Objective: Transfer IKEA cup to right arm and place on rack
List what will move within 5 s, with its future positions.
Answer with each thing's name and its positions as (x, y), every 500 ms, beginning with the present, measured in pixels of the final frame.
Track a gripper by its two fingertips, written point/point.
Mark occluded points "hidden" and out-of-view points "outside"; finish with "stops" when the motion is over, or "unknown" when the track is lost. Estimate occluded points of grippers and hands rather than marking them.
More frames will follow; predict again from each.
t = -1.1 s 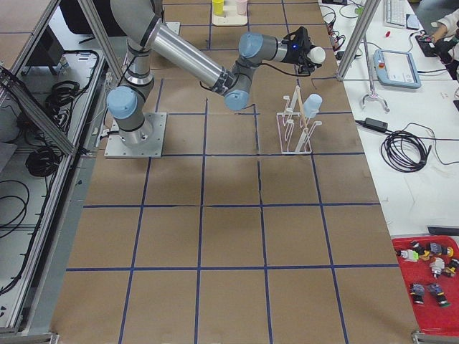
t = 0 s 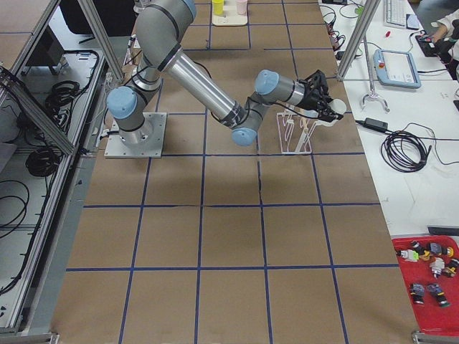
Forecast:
white IKEA cup: (334, 113) (331, 114) (328, 115) (323, 120) (318, 125) (315, 128) stops
robot's right gripper: (339, 105)/(343, 118) (339, 107)/(342, 119) (335, 108)/(338, 120) (329, 111)/(332, 122) (326, 108)/(330, 124) (329, 90)/(334, 106) (323, 62)/(328, 78) (294, 60)/(299, 77) (261, 65)/(263, 81) (239, 53)/(240, 68) (235, 48)/(235, 63)

